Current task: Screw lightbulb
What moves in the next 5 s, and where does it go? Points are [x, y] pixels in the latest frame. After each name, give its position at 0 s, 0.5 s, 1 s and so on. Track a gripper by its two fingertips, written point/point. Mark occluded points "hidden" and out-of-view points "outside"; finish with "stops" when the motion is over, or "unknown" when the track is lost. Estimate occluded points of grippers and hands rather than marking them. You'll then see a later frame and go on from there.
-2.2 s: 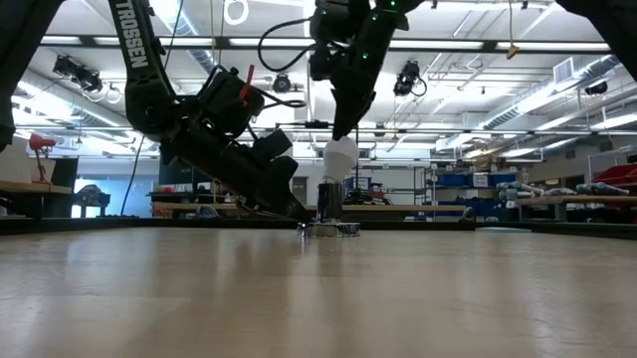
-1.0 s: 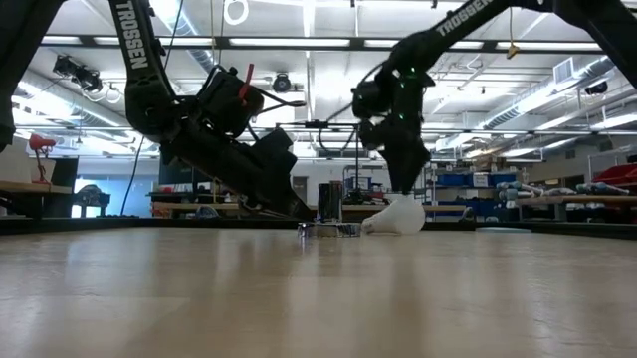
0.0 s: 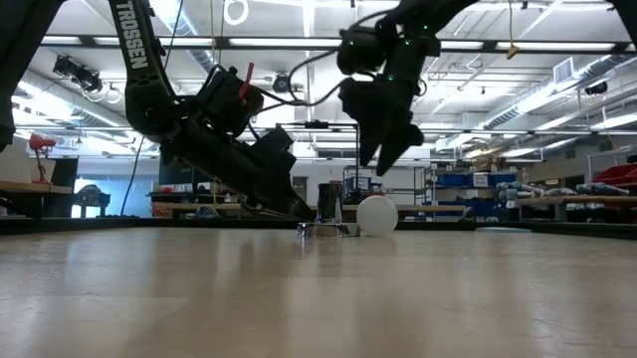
white light bulb: [376, 216] [378, 216] [384, 216] [394, 216] [404, 217] [414, 217] [425, 218] [429, 211] [418, 194] [406, 178] [402, 168]
robot's left gripper: [314, 216]/[314, 216] [314, 215]/[314, 215] [313, 217]/[314, 216] [313, 217]/[313, 217] [312, 217]/[313, 217] [313, 217]/[313, 217] [313, 217]/[313, 217] [315, 213]/[315, 213] [328, 179]/[329, 178] [338, 158]/[342, 150] [355, 154]/[363, 140]
robot's right gripper: [363, 165]/[378, 175] [379, 191]/[387, 192] [393, 194]/[399, 193] [378, 196]/[381, 197] [408, 176]/[410, 176] [393, 189]/[395, 188] [413, 227]/[408, 220] [418, 221]/[414, 217] [411, 200]/[406, 197] [394, 179]/[388, 176] [378, 168]/[373, 166]

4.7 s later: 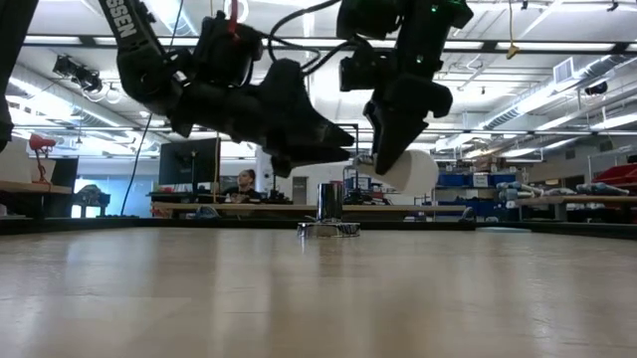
white light bulb: [402, 171] [401, 166] [406, 164] [412, 162] [404, 158] [399, 154] [401, 154] [402, 151] [397, 147] [394, 139] [379, 113]
robot's left gripper: [350, 152]/[354, 139] [354, 155]/[362, 142] [355, 156]/[362, 143] [353, 159]/[361, 147] [359, 158]/[365, 145] [362, 152]/[369, 137] [363, 147]/[367, 141] [366, 142]/[369, 136] [361, 147]/[365, 142] [361, 136]/[364, 131] [359, 133]/[363, 128]
robot's right gripper: [382, 174]/[377, 172] [377, 167]/[373, 166] [385, 167]/[379, 166] [391, 164]/[385, 165] [376, 155]/[370, 157] [376, 154]/[370, 155] [380, 155]/[373, 156] [384, 146]/[377, 148] [401, 126]/[393, 125] [392, 100]/[389, 100] [413, 111]/[412, 111]

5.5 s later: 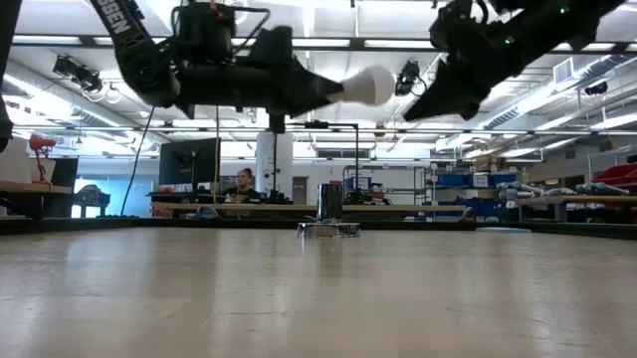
white light bulb: [364, 87] [336, 3] hidden hidden hidden hidden hidden hidden hidden hidden hidden
robot's left gripper: [339, 94]/[341, 87] [317, 20]/[317, 10] outside outside outside outside outside stops
robot's right gripper: [404, 117]/[404, 118] outside outside outside outside outside outside outside outside outside outside

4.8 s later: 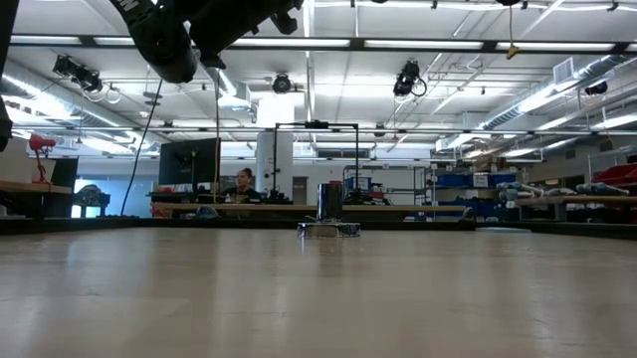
white light bulb: hidden hidden hidden hidden hidden hidden hidden [357, 6] [353, 49] [342, 94] [333, 126]
robot's left gripper: outside outside outside outside outside outside [337, 20]/[341, 7] [333, 73]/[338, 66] [303, 94]/[303, 93] stops
robot's right gripper: outside outside outside outside outside outside outside outside/[346, 1] [334, 54]/[342, 65] [318, 109]/[328, 117] [316, 140]/[326, 147]

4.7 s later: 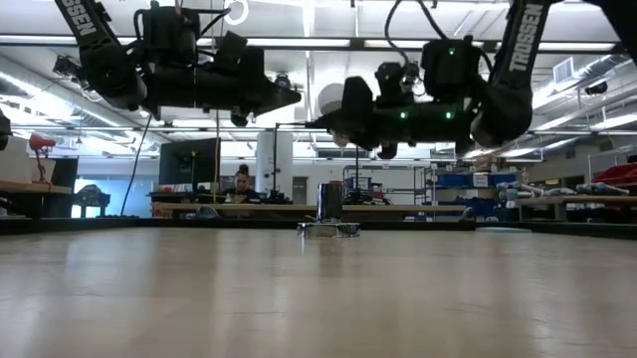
white light bulb: [336, 111] [330, 135] [330, 142] [330, 149] [331, 153] [330, 156] [330, 155] [330, 156] [333, 158] stops
robot's left gripper: [301, 97]/[301, 96] [297, 99]/[297, 99] [315, 121]/[315, 121] [320, 123]/[320, 123] [322, 111]/[322, 110] [329, 112]/[329, 112] [334, 110]/[334, 110] [331, 120]/[331, 120] [330, 127]/[330, 127] [342, 130]/[342, 130] [338, 134]/[338, 134]
robot's right gripper: [318, 121]/[327, 129] [311, 146]/[321, 152] [307, 153]/[316, 158] [308, 163]/[318, 168] [311, 172]/[321, 176] [311, 176]/[321, 179] stops

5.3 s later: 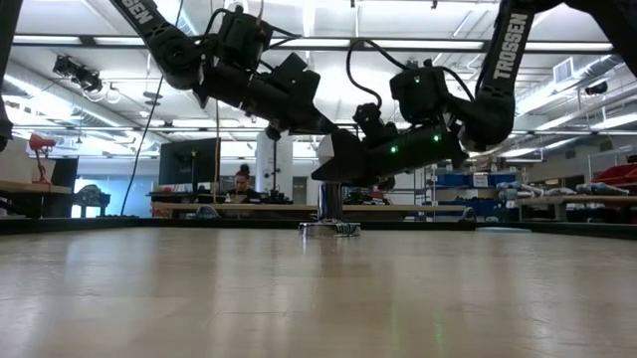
robot's left gripper: [335, 134]/[335, 134] [333, 134]/[333, 134] [333, 134]/[333, 134] [333, 133]/[333, 133] [333, 133]/[333, 133] [333, 134]/[333, 134] [330, 128]/[330, 128] [326, 117]/[326, 117] [322, 107]/[322, 107] [311, 131]/[311, 131] [297, 166]/[297, 166]
robot's right gripper: [313, 176]/[326, 179] [320, 167]/[336, 172] [337, 152]/[352, 158] [329, 109]/[340, 117] [339, 122]/[340, 123] [336, 132]/[337, 133] [334, 134]/[335, 134] stops

